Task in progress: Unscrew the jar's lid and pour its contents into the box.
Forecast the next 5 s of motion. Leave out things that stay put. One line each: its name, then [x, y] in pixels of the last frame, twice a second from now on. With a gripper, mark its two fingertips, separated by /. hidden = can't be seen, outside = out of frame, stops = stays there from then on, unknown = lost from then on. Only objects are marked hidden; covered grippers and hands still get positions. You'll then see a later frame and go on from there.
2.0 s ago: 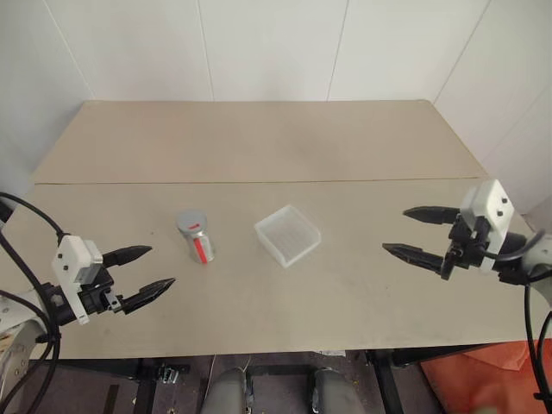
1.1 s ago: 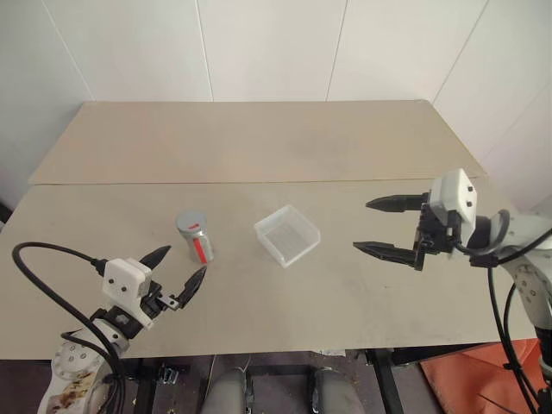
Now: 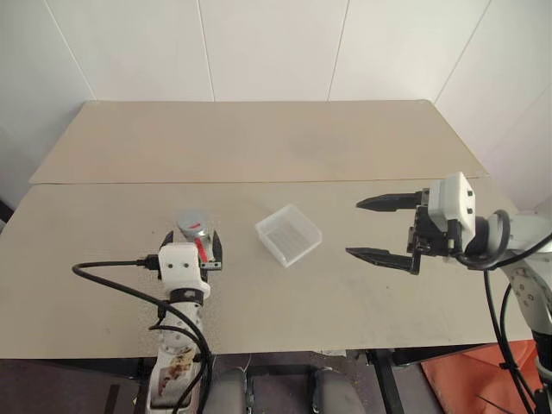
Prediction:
silver jar with red label: [198, 241] [198, 241] [206, 231] [216, 224] [242, 224] [257, 226] [258, 230] [260, 235] [259, 229] [258, 223] [258, 223]
grey lid with red mark: [192, 221] [192, 221] [202, 213] [212, 203] [237, 196] [254, 199] [256, 202] [259, 208] [257, 202] [255, 196] [256, 197]
left gripper: [172, 230]/[215, 230] [180, 226]/[222, 225] [191, 217]/[219, 217] [208, 208]/[229, 214] [246, 204]/[256, 223] [261, 206]/[268, 228] [263, 208]/[271, 233] [265, 215]/[273, 241] [263, 208]/[271, 234] [261, 204]/[269, 228] [261, 204]/[269, 228]
right gripper: [356, 205]/[346, 249] [357, 207]/[347, 252] [353, 208]/[342, 255] [329, 198]/[317, 245] [280, 173]/[265, 216] [258, 174]/[243, 215] [246, 187]/[239, 219] [245, 191]/[244, 226] [250, 176]/[238, 215] [252, 163]/[229, 203] [250, 168]/[227, 205]

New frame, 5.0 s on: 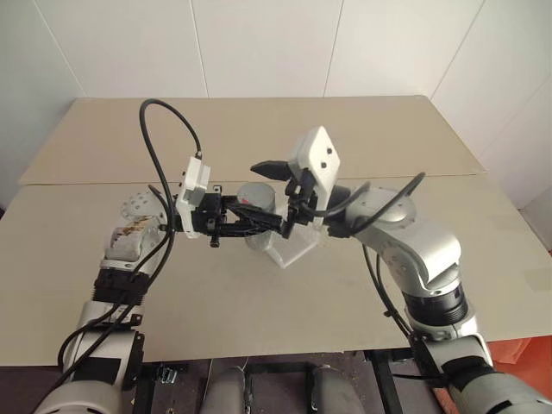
silver jar with red label: [258, 223] [241, 219] [247, 221] stops
grey lid with red mark: [256, 197] [237, 192] [244, 194] [246, 193] [248, 192] [249, 191] [249, 191] [249, 193] [249, 190] [253, 179] [257, 169]
left gripper: [261, 204]/[269, 228] [249, 200]/[255, 223] [254, 201]/[262, 224] [256, 200]/[264, 223] [258, 199]/[265, 222] [259, 198]/[267, 221] [259, 199]/[267, 222] [257, 201]/[264, 224] stops
right gripper: [250, 168]/[227, 205] [310, 153]/[285, 179] [293, 171]/[273, 206] [290, 170]/[270, 206] [286, 169]/[266, 206] [288, 170]/[268, 207] [265, 177]/[249, 223] [257, 169]/[236, 210] [256, 167]/[235, 203] [254, 161]/[237, 190] [253, 155]/[240, 178]

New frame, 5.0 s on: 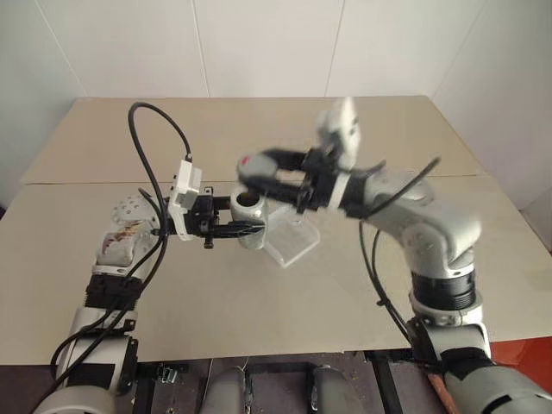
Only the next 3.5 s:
silver jar with red label: [250, 220] [241, 202] [240, 204] [269, 169] [268, 171] [248, 164] [229, 189] [222, 222]
grey lid with red mark: [257, 169] [337, 220] [343, 248] stops
left gripper: [257, 203]/[265, 226] [247, 185]/[257, 204] [246, 187]/[255, 207] [284, 163]/[278, 170] [280, 165]/[277, 175] [252, 145]/[260, 169] [221, 177]/[245, 194] [212, 213]/[239, 229]
right gripper: [253, 155]/[240, 178] [334, 210]/[321, 223] [344, 238]/[329, 252] [337, 219]/[321, 247] [333, 213]/[316, 246] [331, 210]/[314, 245] [332, 207]/[312, 238] [335, 204]/[313, 233]

